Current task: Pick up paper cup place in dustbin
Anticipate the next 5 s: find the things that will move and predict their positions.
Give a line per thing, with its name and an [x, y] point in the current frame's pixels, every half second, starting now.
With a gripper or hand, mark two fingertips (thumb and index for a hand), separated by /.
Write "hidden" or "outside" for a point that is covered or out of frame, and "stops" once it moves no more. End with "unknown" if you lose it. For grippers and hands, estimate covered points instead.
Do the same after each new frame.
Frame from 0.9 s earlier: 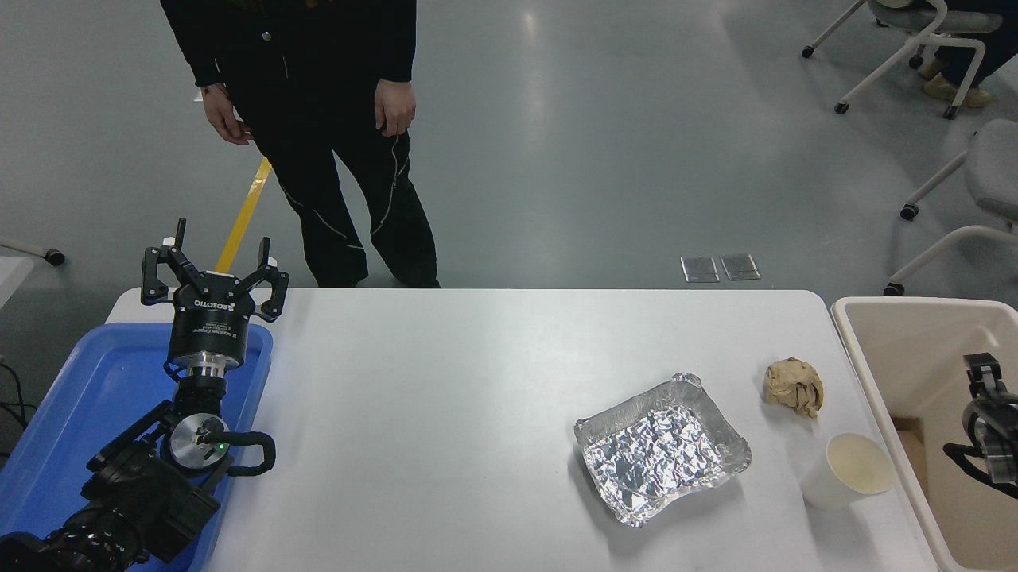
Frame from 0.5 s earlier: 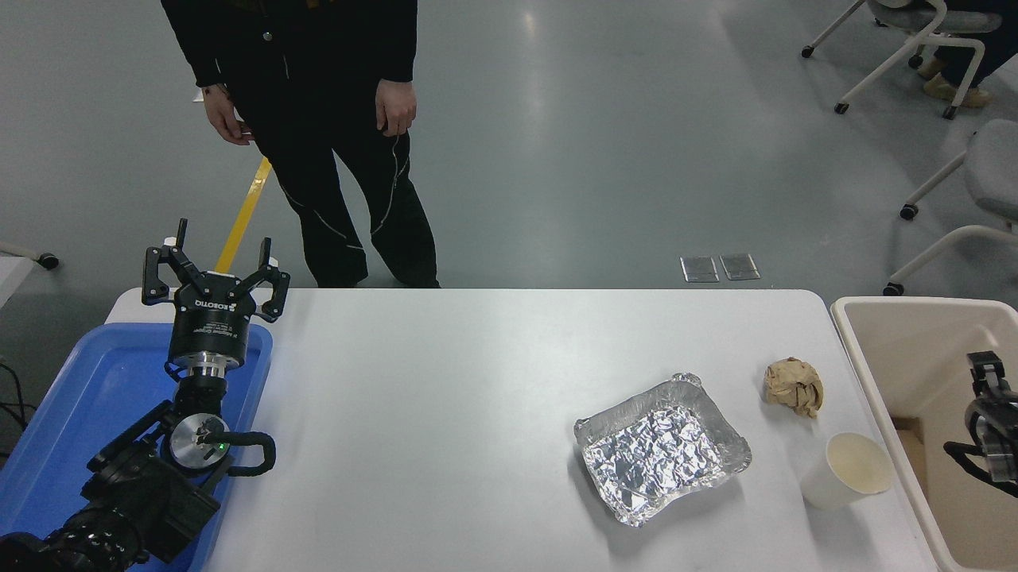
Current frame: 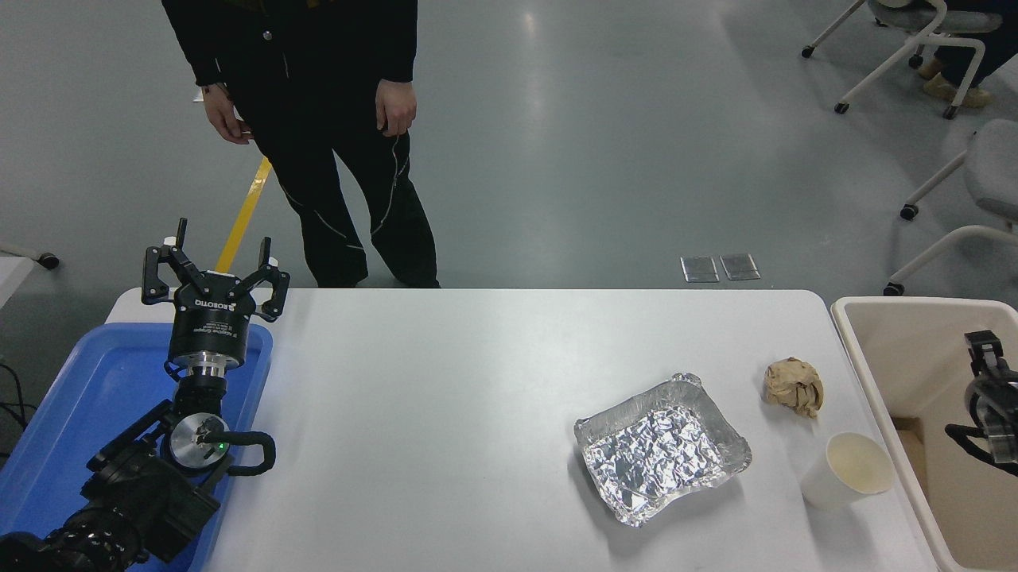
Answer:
robot's right gripper: [983, 356]/[1001, 419] [947, 336]/[966, 397] [929, 254]/[959, 312] [814, 240]/[883, 267] [786, 319]/[872, 323] [805, 348]/[895, 353] [821, 387]/[900, 408] [828, 441]/[902, 466] [868, 444]/[944, 470] [876, 466]/[947, 492] [884, 493]/[884, 493]

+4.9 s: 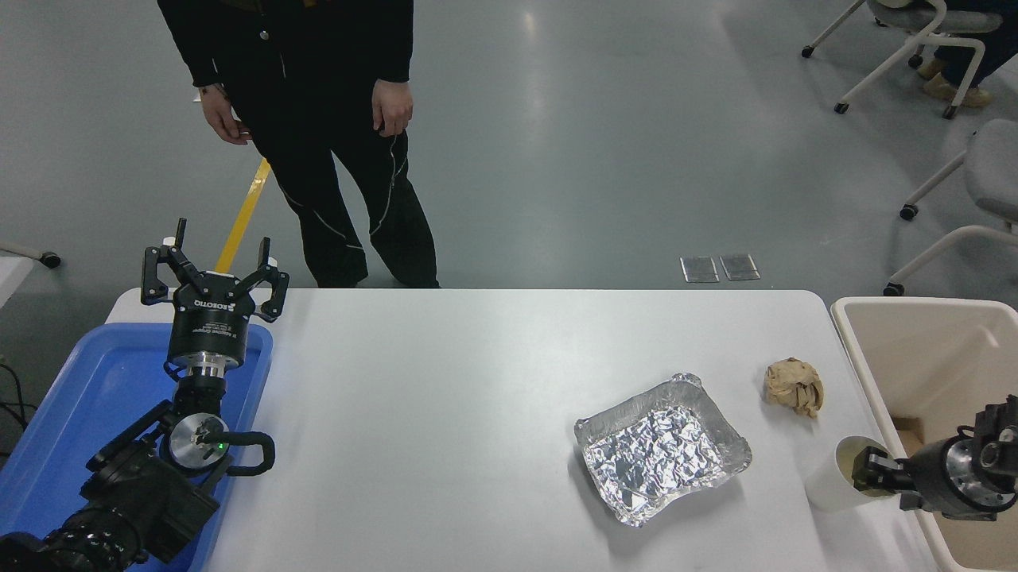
white paper cup: [848, 474] [862, 440] [870, 399] [874, 330] [892, 294] [909, 270] [938, 292] [974, 362] [988, 415] hidden hidden
left hand: [242, 130]/[242, 145] [220, 75]/[223, 91] [200, 21]/[206, 38] outside outside outside outside outside outside outside outside
right hand: [375, 129]/[383, 137] [373, 83]/[383, 100] [372, 31]/[383, 54] outside outside outside outside outside outside outside outside
robot's right gripper: [883, 494]/[883, 494] [895, 485]/[895, 485] [883, 420]/[883, 420] [892, 353]/[892, 353] [900, 307]/[900, 307] [927, 286]/[927, 286] [963, 301]/[963, 301] [994, 385]/[994, 385] [1008, 424]/outside [997, 412]/outside [951, 334]/outside

